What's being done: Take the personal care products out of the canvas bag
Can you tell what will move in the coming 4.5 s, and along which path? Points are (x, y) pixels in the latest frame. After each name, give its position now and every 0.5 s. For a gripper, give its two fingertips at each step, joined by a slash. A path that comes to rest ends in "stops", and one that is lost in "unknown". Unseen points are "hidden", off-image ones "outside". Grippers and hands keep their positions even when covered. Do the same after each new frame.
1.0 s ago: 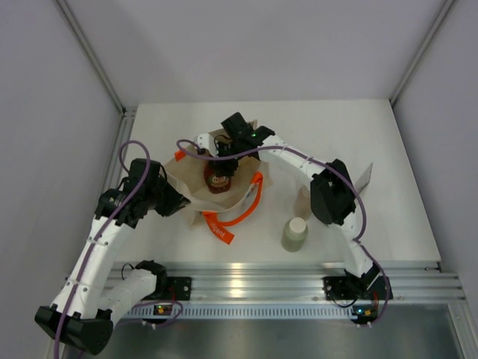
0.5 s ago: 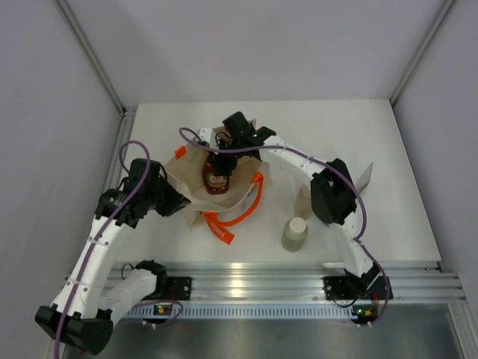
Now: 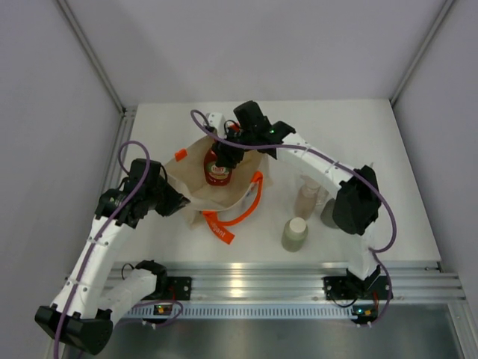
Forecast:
red dish soap bottle: (220, 162) (240, 143) (287, 132) (303, 133) (289, 136) (286, 138) stops
left gripper: (190, 201)/(187, 198) (189, 200)/(187, 197) (189, 198)/(187, 195) (188, 197)/(186, 194) (187, 197)/(184, 194) (186, 194)/(179, 186) (187, 187)/(171, 170) (168, 178)/(145, 149) (147, 177)/(123, 143) (141, 193)/(118, 161)
right gripper: (214, 154)/(228, 162) (239, 133)/(252, 146) (286, 120)/(299, 136) (300, 122)/(313, 133) (284, 127)/(297, 134) (283, 125)/(297, 130) (286, 119)/(302, 117) (322, 139)/(341, 142) (359, 163)/(379, 170) (369, 192)/(388, 199)

